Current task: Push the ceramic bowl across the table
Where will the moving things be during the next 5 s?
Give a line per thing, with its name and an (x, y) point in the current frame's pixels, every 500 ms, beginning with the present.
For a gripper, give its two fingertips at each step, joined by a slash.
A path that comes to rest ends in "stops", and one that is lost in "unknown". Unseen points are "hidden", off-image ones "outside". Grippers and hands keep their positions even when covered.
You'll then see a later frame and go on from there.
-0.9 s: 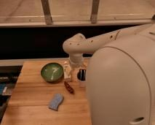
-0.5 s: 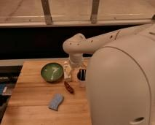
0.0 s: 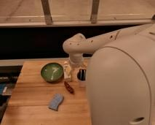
robot's right gripper: (69, 75)/(84, 68) (69, 75)/(84, 68) (72, 74)/(81, 70) (76, 72)/(77, 71) (67, 68)/(68, 67) (61, 69)/(62, 68) (60, 69)/(61, 69) (62, 75)/(63, 74) (64, 79)/(64, 79) (62, 79)/(63, 79) (61, 80)/(61, 79)

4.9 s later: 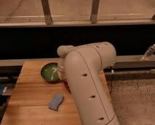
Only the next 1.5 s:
green ceramic bowl: (52, 72) (51, 71) (49, 69) (48, 68)
robot's right gripper: (61, 80)/(61, 79) (59, 80)/(60, 79) (56, 78)/(57, 78) (55, 76)/(56, 76)

